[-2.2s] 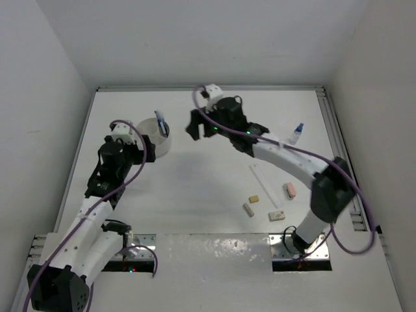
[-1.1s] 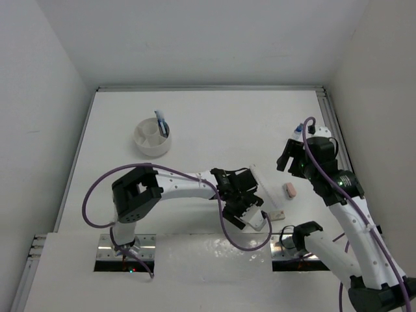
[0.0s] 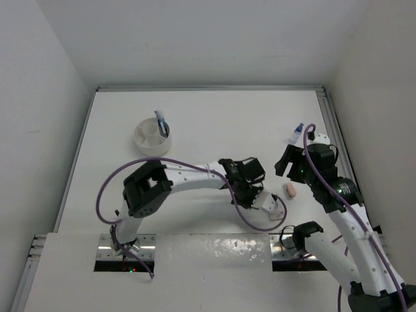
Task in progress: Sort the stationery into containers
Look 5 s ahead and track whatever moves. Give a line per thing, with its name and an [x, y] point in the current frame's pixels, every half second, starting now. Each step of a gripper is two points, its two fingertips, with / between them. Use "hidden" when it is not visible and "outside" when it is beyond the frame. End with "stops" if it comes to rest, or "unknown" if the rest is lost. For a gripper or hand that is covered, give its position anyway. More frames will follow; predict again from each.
robot's left gripper: [248, 205]/[247, 207] [167, 133]/[169, 135] [157, 134]/[158, 136] [158, 135]/[159, 137] [156, 132]/[160, 141] [175, 133]/[178, 144] [237, 176]/[239, 189] [257, 186]/[262, 200] [252, 194]/[256, 203] [246, 195]/[247, 199] [163, 132]/[165, 136]
robot's right gripper: [277, 165]/[296, 170] [260, 139]/[277, 144] [250, 138]/[267, 142] [250, 138]/[267, 142] [250, 138]/[267, 141] [249, 138]/[266, 141] [285, 141]/[304, 149] [289, 153]/[309, 161] [289, 155]/[310, 162] [288, 154]/[309, 161] [279, 142]/[296, 149]

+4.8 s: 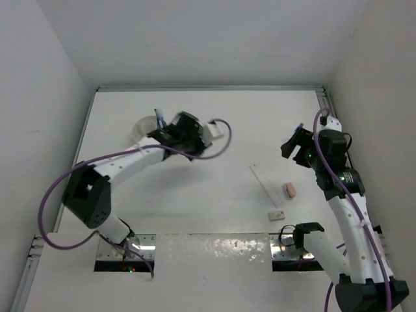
pink mini stapler: [290, 190] [290, 190] [290, 190] [290, 190] [290, 190] [290, 190] [290, 190] [290, 190] [290, 190] [289, 191] [274, 163]
robot's left gripper: [200, 151]/[202, 155] [144, 137]/[146, 141] [149, 137]/[150, 141] [153, 135]/[155, 140] [152, 130]/[156, 139] [167, 125]/[174, 135] [146, 132]/[158, 137] [117, 116]/[126, 116] [138, 123]/[147, 124] [140, 120]/[149, 122] [171, 132]/[180, 145]
robot's right gripper: [283, 146]/[302, 153] [271, 140]/[288, 147] [266, 140]/[283, 147] [265, 140]/[282, 146] [263, 142]/[280, 147] [281, 173]/[300, 180] [286, 182]/[303, 190] [287, 183]/[303, 189] [285, 186]/[299, 190] [287, 191]/[291, 192] [277, 164]/[281, 164]

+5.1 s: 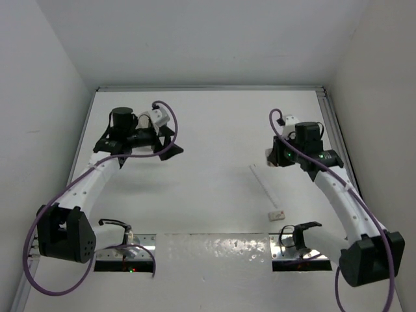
pink mini stapler: [271, 157] [203, 155] [199, 157] [195, 159] [189, 150] [143, 125] [128, 118] [133, 123] [137, 127] [137, 131] [138, 132]
robot's left gripper: [176, 134]/[184, 150] [192, 143]/[192, 166] [192, 147]/[191, 167] [195, 155]/[194, 163] [191, 148]/[192, 155] [127, 122]/[134, 122] [123, 115]/[129, 115] [127, 116]/[134, 115] [131, 122]/[137, 121] [129, 124]/[138, 123] [128, 115]/[139, 113]
robot's right gripper: [269, 158]/[273, 157] [205, 157]/[206, 153] [196, 164]/[197, 159] [196, 163]/[197, 159] [193, 162]/[200, 146] [203, 149]/[216, 135] [209, 150]/[223, 136] [211, 150]/[225, 137] [213, 149]/[227, 136] [214, 149]/[229, 136] [228, 147]/[245, 138]

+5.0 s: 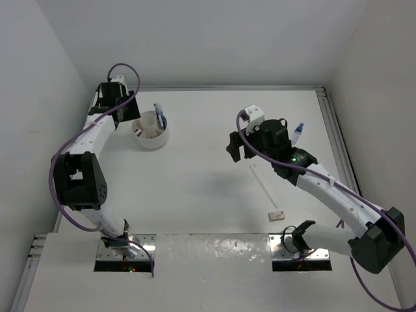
small staple box: [276, 215] [276, 215] [276, 215] hidden hidden hidden [199, 138] hidden hidden hidden [157, 100]
clear ruler: [265, 185] [265, 185] [265, 185] [265, 185] [262, 178] [261, 174] [260, 170] stops
robot's left gripper: [128, 115]/[139, 113] [215, 132]/[222, 144] [264, 203]/[267, 222] [277, 199]/[281, 218] [275, 202]/[279, 218] [276, 209]/[277, 215] [235, 165]/[238, 171] [150, 120]/[157, 121] [131, 120]/[137, 118] [131, 107]/[137, 108] [147, 101]/[153, 103]
robot's right gripper: [228, 147]/[246, 138] [293, 141]/[315, 152] [307, 139]/[328, 152] [303, 145]/[324, 157] [299, 150]/[320, 161] [299, 150]/[320, 161] [293, 134]/[312, 145] [261, 117]/[279, 123] [247, 115]/[266, 119] [230, 116]/[248, 114] [180, 117]/[191, 110]

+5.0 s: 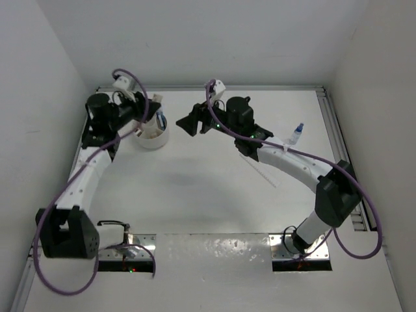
small staple box: [157, 100] [172, 113] [174, 119] [177, 125] [180, 131] hidden hidden hidden hidden hidden [129, 113]
robot's left gripper: [155, 101]/[161, 104] [170, 112]/[175, 117] [173, 117]/[179, 123] [173, 118]/[179, 123] [173, 120]/[187, 142] [185, 136]/[186, 155] [197, 146]/[196, 162] [196, 147]/[196, 155] [195, 150]/[195, 154] [181, 136]/[183, 139] [120, 112]/[124, 112]
robot's right gripper: [178, 120]/[189, 113] [183, 119]/[194, 110] [174, 117]/[185, 111] [177, 117]/[179, 116] [184, 126]/[186, 124] [203, 150]/[203, 147] [197, 154]/[197, 151] [196, 152]/[197, 150] [196, 151]/[196, 148] [197, 155]/[206, 132] [207, 143]/[223, 124]

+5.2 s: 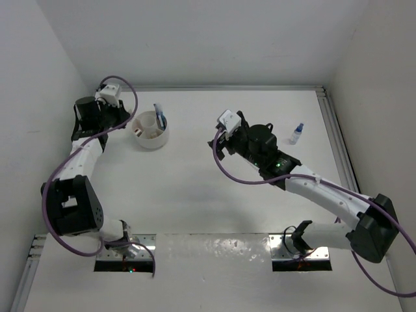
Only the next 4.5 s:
small staple box: [129, 113] [135, 118] [138, 124] [138, 126] [137, 127] [137, 127] hidden hidden hidden hidden
robot's left gripper: [126, 113]/[129, 114] [132, 115]/[135, 117] [134, 120]/[136, 122] [133, 122]/[135, 124] [129, 120]/[139, 129] [127, 102]/[133, 105] [158, 115]/[165, 122] [148, 112]/[158, 118] [142, 115]/[153, 120] [139, 114]/[150, 118]
robot's right gripper: [209, 141]/[225, 122] [210, 141]/[226, 124] [210, 140]/[227, 123] [209, 139]/[225, 122] [208, 140]/[224, 122] [228, 136]/[248, 126] [255, 144]/[275, 145] [286, 141]/[308, 149] [289, 138]/[306, 143] [286, 138]/[299, 141]

